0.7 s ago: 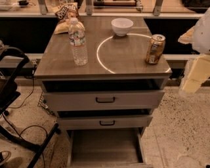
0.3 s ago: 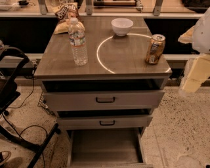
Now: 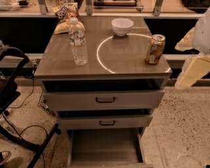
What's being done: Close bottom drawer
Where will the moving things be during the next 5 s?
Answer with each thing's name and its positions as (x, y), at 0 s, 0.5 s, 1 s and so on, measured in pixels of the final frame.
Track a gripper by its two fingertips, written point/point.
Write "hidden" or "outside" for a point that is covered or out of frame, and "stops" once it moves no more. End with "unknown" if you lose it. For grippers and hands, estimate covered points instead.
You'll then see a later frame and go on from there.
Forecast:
robot gripper: (176, 48)/(177, 87) (176, 74)/(177, 87) (173, 99)/(174, 104) (168, 123)/(169, 130) (166, 144)/(167, 151) (165, 147)/(167, 153) (165, 158)/(166, 164) outside outside outside outside

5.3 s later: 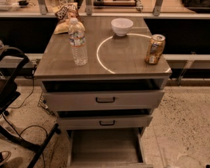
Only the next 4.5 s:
grey drawer with black handle: (107, 151) (107, 151) (107, 151) (107, 151) (107, 148) (106, 144) (106, 136) (105, 134) (105, 133) (105, 127)
robot gripper: outside outside outside outside outside (120, 164)/(124, 164) (115, 155)/(118, 155) (117, 151)/(121, 151) (120, 146)/(124, 146) (120, 145)/(124, 145)

